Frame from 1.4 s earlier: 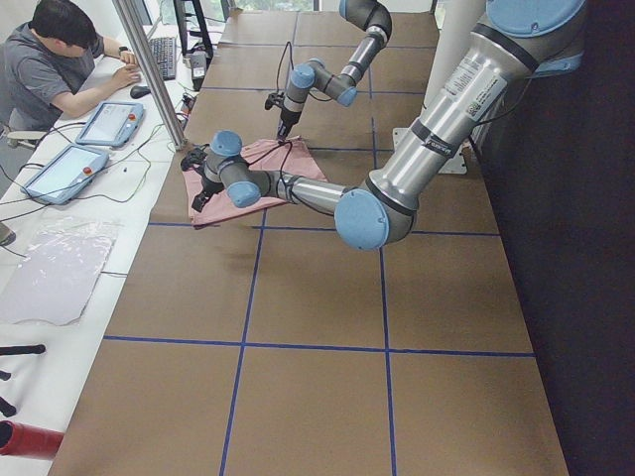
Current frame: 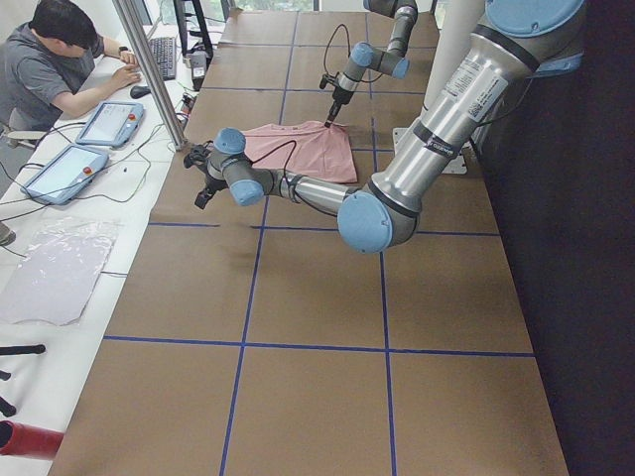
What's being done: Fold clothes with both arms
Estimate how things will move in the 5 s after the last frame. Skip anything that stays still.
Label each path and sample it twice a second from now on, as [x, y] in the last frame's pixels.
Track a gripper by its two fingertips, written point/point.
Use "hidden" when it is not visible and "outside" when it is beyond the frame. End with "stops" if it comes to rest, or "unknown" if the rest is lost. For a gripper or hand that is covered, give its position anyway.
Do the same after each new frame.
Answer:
robot's left gripper: [202, 207]/[218, 191] [204, 204]/[219, 188] [226, 194]/[239, 176] [299, 178]/[306, 159] [347, 175]/[348, 155] [357, 181]/[357, 167] [361, 183]/[362, 169] [363, 182]/[363, 171] [363, 181]/[363, 173] [363, 176]/[363, 175] [363, 174]/[363, 174]
robot's right gripper: [327, 127]/[327, 127] [342, 127]/[342, 126] [349, 118]/[350, 111] [352, 113]/[352, 105] [352, 113]/[352, 105] [351, 113]/[352, 105] [351, 113]/[352, 104] [351, 113]/[352, 104] [351, 113]/[352, 105] [352, 114]/[353, 106] [351, 124]/[358, 116]

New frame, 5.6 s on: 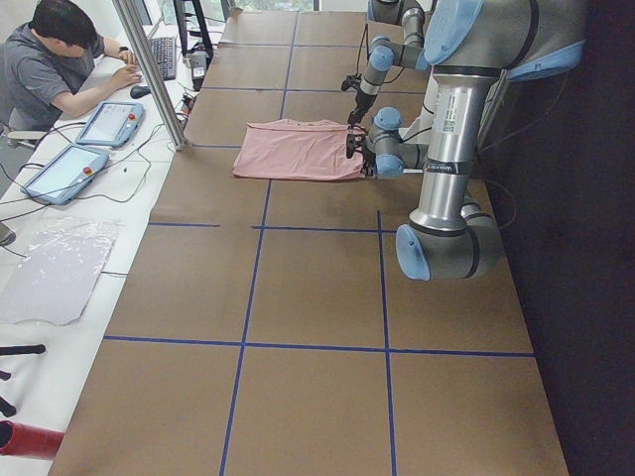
pink shirt: [299, 152] [299, 152] [299, 152] [299, 152] [299, 151] [301, 151] [316, 148] [331, 146] [326, 149] [319, 152] [312, 157]
robot's left gripper: [363, 172]/[363, 172] [363, 172]/[363, 172] [363, 172]/[363, 172] [363, 172]/[363, 172] [363, 172]/[363, 172] [364, 171]/[364, 171] [376, 147]/[376, 147] [388, 122]/[388, 122] [374, 131]/[374, 130] [351, 140]/[351, 140] [309, 156]/[310, 155]
robot's right gripper: [350, 131]/[358, 124] [351, 136]/[357, 129] [354, 137]/[360, 131] [356, 138]/[361, 132] [357, 136]/[359, 134] [357, 134]/[357, 134] [359, 121]/[359, 121] [367, 95]/[368, 95] [357, 99]/[357, 99] [328, 108]/[329, 108] [296, 124]/[296, 124]

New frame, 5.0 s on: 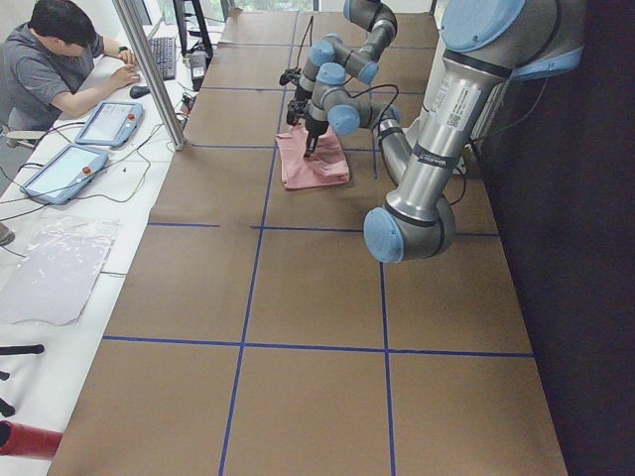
robot's left gripper: [304, 158]/[305, 156] [262, 173]/[269, 160] [261, 166]/[272, 149] [239, 196]/[260, 180] [236, 277]/[261, 253] [267, 332]/[285, 301] [280, 343]/[294, 309] [279, 339]/[293, 306] [278, 341]/[293, 307] [282, 337]/[296, 303] [282, 335]/[296, 302]
robot's right gripper: [291, 126]/[293, 125] [257, 122]/[266, 112] [256, 105]/[263, 95] [275, 49]/[275, 39] [311, 13]/[309, 4] [335, 15]/[334, 7] stops

